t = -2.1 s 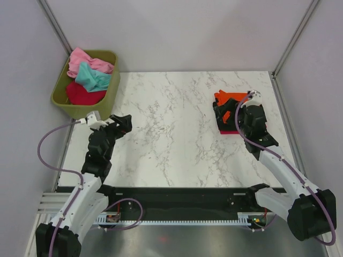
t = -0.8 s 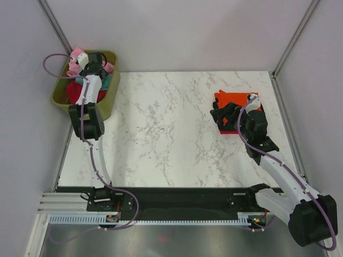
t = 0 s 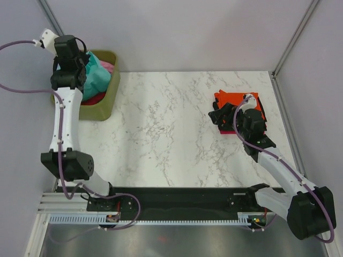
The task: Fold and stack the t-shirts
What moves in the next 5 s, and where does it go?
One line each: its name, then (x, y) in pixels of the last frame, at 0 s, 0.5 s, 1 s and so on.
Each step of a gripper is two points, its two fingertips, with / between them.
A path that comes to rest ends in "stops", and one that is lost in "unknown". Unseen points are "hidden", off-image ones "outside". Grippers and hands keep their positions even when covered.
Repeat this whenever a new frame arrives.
teal t-shirt: (93, 77) (121, 75) (139, 89) (194, 100) (184, 118) (152, 128) (150, 127) (150, 126) (150, 126) (154, 126) (169, 122)
stack of folded orange, black and crimson t-shirts: (240, 111) (240, 111) (240, 111) (240, 111) (240, 111) (240, 111) (240, 111) (247, 110) stops
robot's left gripper: (82, 55)/(82, 55) (126, 32)/(126, 32) (154, 39)/(154, 39) (208, 36)/(208, 36) (126, 72)/(126, 72) (105, 101)/(114, 89) (130, 127)/(139, 116) (137, 132)/(146, 122) (138, 129)/(146, 120) (137, 129)/(146, 121) (134, 128)/(143, 121)
robot's right gripper: (209, 113)/(222, 117) (210, 114)/(223, 117) (211, 113)/(224, 116) (214, 111)/(228, 114) (211, 114)/(224, 118) (201, 118)/(213, 120) (201, 120)/(214, 122) (214, 114)/(228, 119) (192, 114)/(205, 115) (187, 112)/(191, 112) (205, 101)/(205, 101)

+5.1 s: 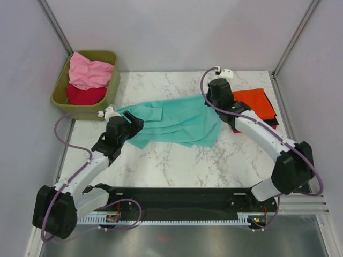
teal t-shirt: (173, 122) (177, 121) (181, 120) (183, 120) (183, 121) (178, 121) (171, 122) (167, 123) stops
robot's left gripper: (133, 127)/(142, 120) (144, 137)/(153, 133) (151, 143)/(161, 140) (159, 144)/(164, 143) (150, 133)/(150, 133) (130, 123)/(130, 123) (131, 108)/(131, 108) (131, 114)/(131, 114) stops
robot's right gripper: (209, 96)/(209, 96) (217, 96)/(217, 96) (216, 97)/(216, 97) (216, 97)/(216, 97) (219, 101)/(219, 101) (218, 83)/(218, 83) (208, 103)/(220, 105) (209, 129)/(219, 131) (210, 130)/(210, 130) (216, 119)/(216, 119) (208, 119)/(208, 119)

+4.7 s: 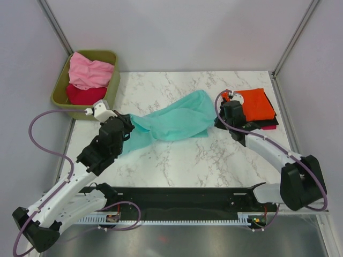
teal t-shirt: (168, 122) (167, 124) (167, 124) (168, 124) (168, 124) (168, 124) (168, 126) (167, 133) (167, 140) (168, 135) (167, 122)
robot's left gripper: (128, 115)/(128, 115) (130, 116)/(130, 116) (130, 116)/(130, 116) (130, 116)/(130, 116) (130, 116)/(130, 116) (130, 116)/(130, 116) (120, 101)/(120, 101) (35, 86)/(35, 86) (102, 65)/(102, 65) (123, 78)/(123, 78) (127, 60)/(140, 53)
robot's right gripper: (215, 120)/(215, 120) (202, 117)/(207, 118) (203, 123)/(213, 125) (212, 125)/(220, 127) (207, 128)/(215, 131) (212, 126)/(212, 126) (226, 103)/(226, 103) (265, 86)/(265, 86) (241, 83)/(241, 83) (216, 93)/(216, 93) (207, 75)/(218, 81)

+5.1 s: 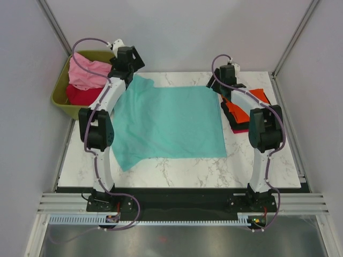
teal t-shirt: (167, 122) (167, 122) (167, 122) (168, 119) (171, 112) stops
robot's left gripper: (127, 68)/(140, 61) (120, 112)/(133, 103) (124, 144)/(136, 135) (128, 143)/(139, 135) (135, 125)/(146, 117) (127, 136)/(140, 126) (122, 146)/(134, 137) (124, 149)/(135, 141) (122, 151)/(133, 142) (123, 155)/(133, 146) (124, 154)/(130, 150)
robot's right gripper: (209, 84)/(219, 89) (217, 126)/(228, 129) (217, 138)/(226, 140) (220, 130)/(221, 130) (218, 124)/(228, 127) (224, 130)/(230, 132) (220, 137)/(226, 139) (219, 140)/(227, 143) (222, 140)/(229, 143) (223, 143)/(225, 144) (222, 143)/(222, 143)

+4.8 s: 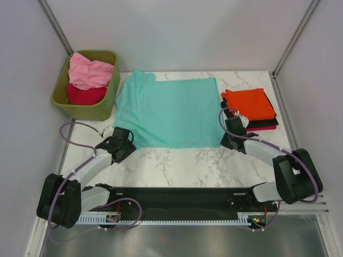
teal t-shirt: (169, 112) (169, 112) (168, 112) (168, 110) (169, 107) (170, 104) (170, 102) stops
robot's left gripper: (123, 157)/(132, 149) (127, 149)/(127, 149) (130, 142)/(130, 142) (129, 132)/(129, 132) (129, 125)/(129, 125) (128, 113)/(128, 113) (130, 102)/(130, 102) (129, 94)/(133, 88) (124, 103)/(129, 94) (128, 134)/(133, 126) (129, 132)/(134, 123)
robot's right gripper: (223, 143)/(223, 143) (221, 144)/(221, 144) (223, 139)/(223, 139) (223, 126)/(223, 126) (223, 120)/(223, 120) (221, 111)/(221, 111) (221, 107)/(221, 107) (215, 98)/(225, 106) (219, 107)/(229, 115) (215, 117)/(224, 124) (217, 120)/(217, 120)

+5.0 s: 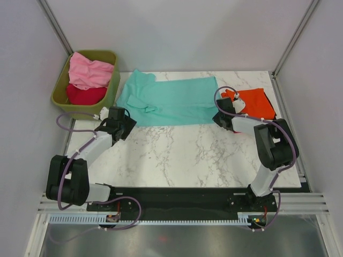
teal t-shirt: (169, 101) (169, 103) (169, 103) (171, 105) (171, 111) (172, 125) (174, 130) stops
robot's left gripper: (129, 132)/(135, 123) (132, 133)/(137, 124) (133, 127)/(136, 122) (133, 125)/(133, 125) (128, 114)/(128, 114) (125, 149)/(125, 148) (119, 158)/(126, 147) (122, 132)/(133, 123) (127, 116)/(137, 107) (127, 114)/(137, 106) (125, 110)/(134, 102)
robot's right gripper: (217, 120)/(217, 120) (217, 122)/(217, 122) (217, 122)/(217, 122) (218, 123)/(218, 123) (223, 112)/(223, 112) (225, 135)/(225, 135) (230, 139)/(238, 145) (213, 117)/(221, 120) (216, 108)/(223, 111) (224, 104)/(232, 108) (218, 99)/(226, 104)

